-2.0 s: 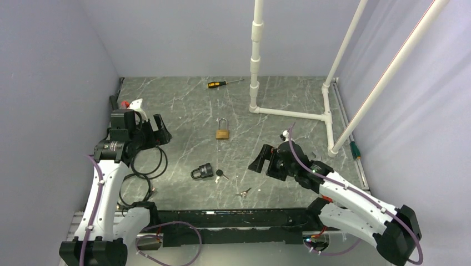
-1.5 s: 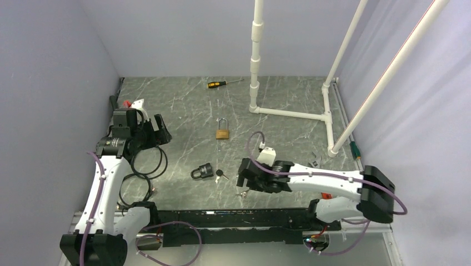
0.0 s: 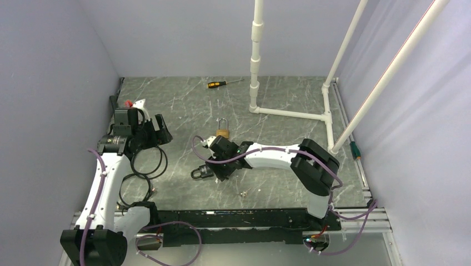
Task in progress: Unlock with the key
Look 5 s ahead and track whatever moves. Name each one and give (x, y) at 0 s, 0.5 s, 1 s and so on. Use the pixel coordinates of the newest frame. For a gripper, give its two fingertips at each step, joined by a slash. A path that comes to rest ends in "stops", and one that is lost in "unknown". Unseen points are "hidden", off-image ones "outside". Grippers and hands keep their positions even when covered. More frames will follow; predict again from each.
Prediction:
black-headed key: (222, 174) (222, 174) (222, 174) (222, 174) (222, 174) hidden (213, 184) hidden hidden hidden hidden
robot's left gripper: (152, 143)/(171, 137) (152, 143)/(171, 137) (152, 143)/(171, 137) (152, 143)/(171, 137) (152, 143)/(171, 137) (158, 140)/(175, 136) (179, 152)/(190, 147) (194, 160)/(206, 155) (169, 156)/(186, 151) (155, 156)/(173, 157) (150, 165)/(167, 174)
robot's right gripper: (218, 177)/(227, 169) (216, 175)/(222, 169) (216, 175)/(221, 170) (216, 178)/(220, 172) (217, 177)/(220, 173) (220, 180)/(223, 176) (215, 173)/(218, 170) (220, 165)/(225, 162) (210, 193)/(219, 185) (187, 218)/(198, 209) (185, 220)/(199, 214)

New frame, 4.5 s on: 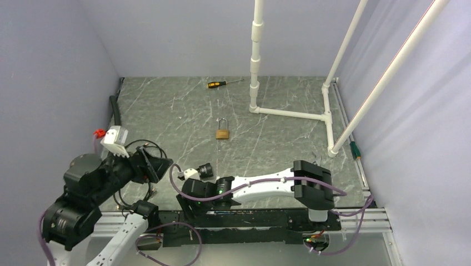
robot's left gripper: (154, 156)/(172, 159) (150, 166)/(167, 175) (150, 171)/(166, 182) (151, 173)/(167, 184) (152, 173)/(167, 184) (155, 172)/(170, 182) (171, 163)/(184, 164) (194, 150)/(200, 149) (210, 147)/(216, 149) (220, 150)/(227, 153) (225, 148)/(225, 148)
robot's right gripper: (186, 217)/(198, 209) (185, 220)/(199, 214) (181, 224)/(193, 219) (183, 226)/(194, 222) (187, 225)/(193, 223) (197, 215)/(203, 213) (215, 152)/(221, 153) (233, 137)/(238, 139) (227, 137)/(232, 139) stops

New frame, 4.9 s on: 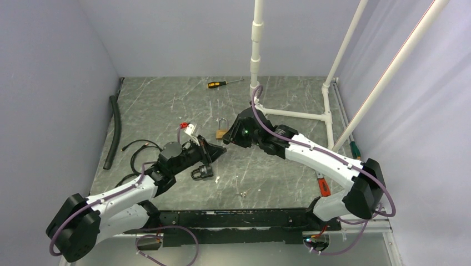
black-headed key: (224, 143) (223, 137) (220, 163) (219, 175) (219, 177) (219, 179) (219, 179) (221, 180) (235, 166) (246, 161) (249, 163)
robot's left gripper: (225, 149)/(225, 149) (222, 144)/(222, 144) (215, 170)/(215, 170) (213, 182)/(213, 182) (213, 184)/(213, 184) (213, 184)/(213, 184) (214, 184)/(214, 184) (214, 181)/(217, 187) (200, 169)/(215, 175) (191, 170)/(210, 168) (199, 168)/(215, 166)
robot's right gripper: (224, 137)/(229, 139) (228, 136)/(245, 136) (232, 178)/(234, 159) (229, 181)/(227, 168) (221, 182)/(220, 176) (220, 182)/(219, 178) (220, 181)/(219, 178) (221, 182)/(221, 181) (236, 165)/(236, 165) (248, 161)/(248, 161) (251, 164)/(251, 164)

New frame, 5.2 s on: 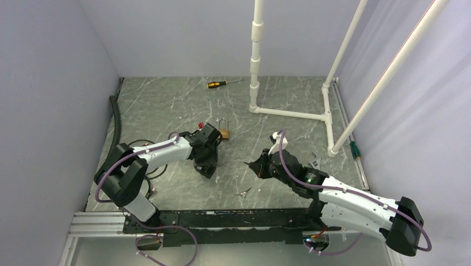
black-headed key: (250, 165) (251, 166) (251, 167) (250, 168) (250, 168) (250, 168) (250, 167) (247, 162) (236, 163) (233, 162) (231, 161)
black padlock: (205, 169) (205, 171) (206, 169) (206, 168) (206, 168) (206, 168) (207, 165) (211, 158) (213, 156) stops
robot's left gripper: (205, 165)/(215, 165) (204, 167)/(215, 168) (202, 166)/(216, 169) (204, 168)/(217, 171) (204, 167)/(219, 171) (205, 166)/(216, 169) (206, 166)/(217, 168) (211, 154)/(221, 157) (215, 149)/(223, 152) (214, 148)/(221, 150) (215, 146)/(222, 147)
robot's right gripper: (251, 165)/(251, 165) (251, 166)/(252, 166) (251, 167)/(252, 167) (251, 168)/(251, 168) (251, 168)/(251, 168) (251, 169)/(251, 169) (251, 169)/(251, 169) (248, 162)/(249, 162) (235, 163)/(235, 163) stops

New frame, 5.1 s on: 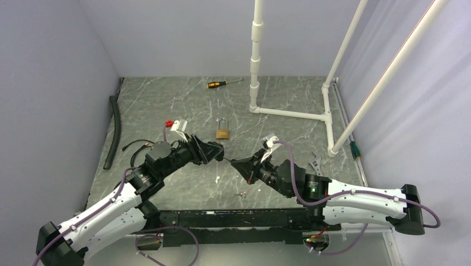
black-headed key: (230, 161) (229, 161) (228, 161) (226, 160) (226, 160) (225, 159) (224, 159) (224, 161) (224, 162) (223, 160) (220, 157)
robot's left gripper: (215, 146)/(222, 147) (214, 148)/(221, 149) (214, 149)/(221, 150) (214, 149)/(221, 150) (214, 150)/(221, 150) (214, 150)/(221, 150) (214, 150)/(222, 150) (216, 154)/(223, 155) (216, 154)/(223, 155) (214, 155)/(221, 153) (210, 155)/(218, 151)
robot's right gripper: (233, 162)/(233, 162) (231, 161)/(231, 161) (229, 161)/(230, 161) (228, 160)/(228, 160) (227, 160)/(227, 159) (226, 158)/(226, 158) (225, 158)/(225, 158) (225, 161)/(225, 161) (225, 161)/(225, 161) (223, 160)/(223, 159) (219, 155)/(220, 155)

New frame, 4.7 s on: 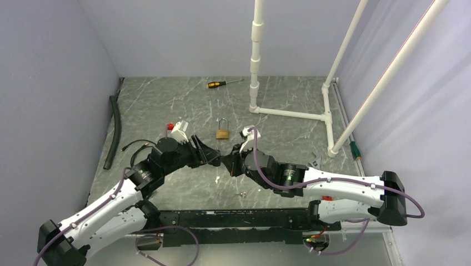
black-headed key: (222, 159) (219, 156) (217, 154) (215, 153) (213, 153) (211, 153) stops
black padlock: (210, 157) (208, 155) (207, 154) (205, 153) (203, 153) (201, 154) stops
robot's left gripper: (212, 155)/(220, 153) (209, 155)/(216, 151) (209, 155)/(218, 151) (206, 154)/(214, 149) (204, 153)/(212, 148) (201, 155)/(210, 150) (196, 154)/(205, 149) (195, 152)/(204, 148) (196, 154)/(205, 149) (199, 152)/(210, 145) (200, 152)/(209, 147)
robot's right gripper: (221, 158)/(222, 158) (218, 155)/(218, 155) (217, 153)/(218, 153) (214, 152)/(215, 152) (212, 152)/(213, 151) (211, 153)/(211, 152) (205, 153)/(206, 152) stops

